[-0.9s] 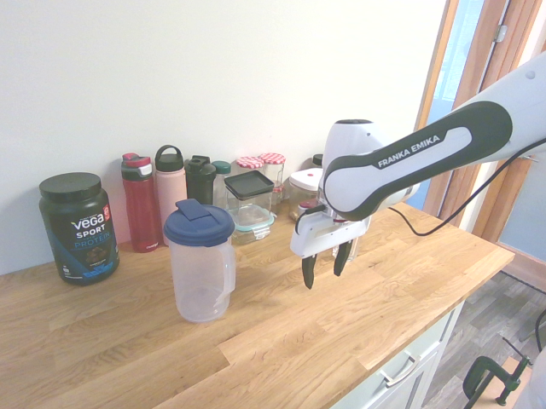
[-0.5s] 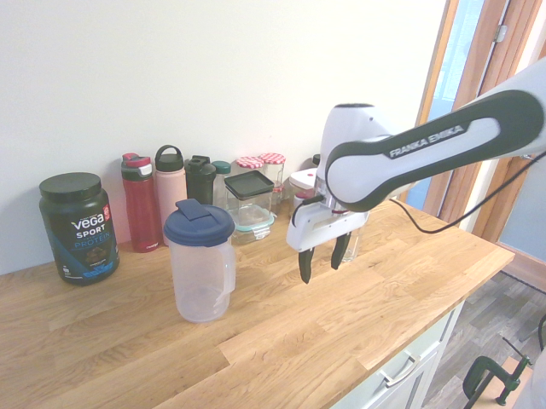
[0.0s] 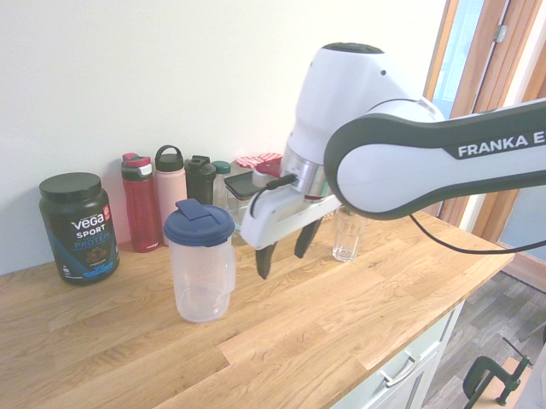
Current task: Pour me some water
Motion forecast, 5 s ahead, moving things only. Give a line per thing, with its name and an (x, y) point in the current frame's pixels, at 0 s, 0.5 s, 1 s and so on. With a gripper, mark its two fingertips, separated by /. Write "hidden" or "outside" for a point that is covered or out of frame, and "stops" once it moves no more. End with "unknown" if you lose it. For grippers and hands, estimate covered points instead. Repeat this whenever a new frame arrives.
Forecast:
clear pitcher with blue lid: (200, 262) (200, 262) (200, 262) (199, 262) (201, 261) (228, 247) (321, 234) (418, 227) (441, 210) (421, 194) (424, 188)
robot gripper: (264, 278)/(299, 257) (213, 282)/(251, 263) (209, 282)/(242, 266) (215, 281)/(236, 272) (223, 276)/(236, 269) (248, 258)/(263, 250) (343, 241)/(354, 236) (449, 230)/(454, 227) (474, 208)/(475, 205) (451, 186)/(449, 183) (446, 175)/(445, 172)

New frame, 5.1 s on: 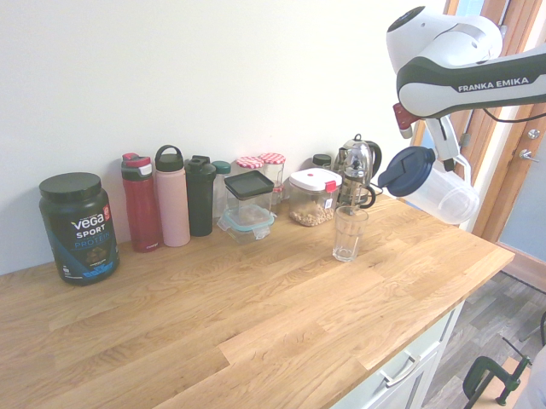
clear pitcher with blue lid: (429, 185) (426, 178) (420, 183) (415, 188) (419, 186) (423, 181) (395, 217) (327, 222) (240, 240) (217, 257) (215, 262)
robot gripper: (450, 171)/(448, 169) (446, 163)/(444, 161) (438, 168)/(436, 165) (430, 174)/(429, 170) (436, 172)/(434, 169) (449, 168)/(448, 166) (420, 210)/(422, 207) (349, 227)/(357, 223) (255, 248)/(268, 242) (235, 266)/(246, 260) (234, 271)/(245, 266)

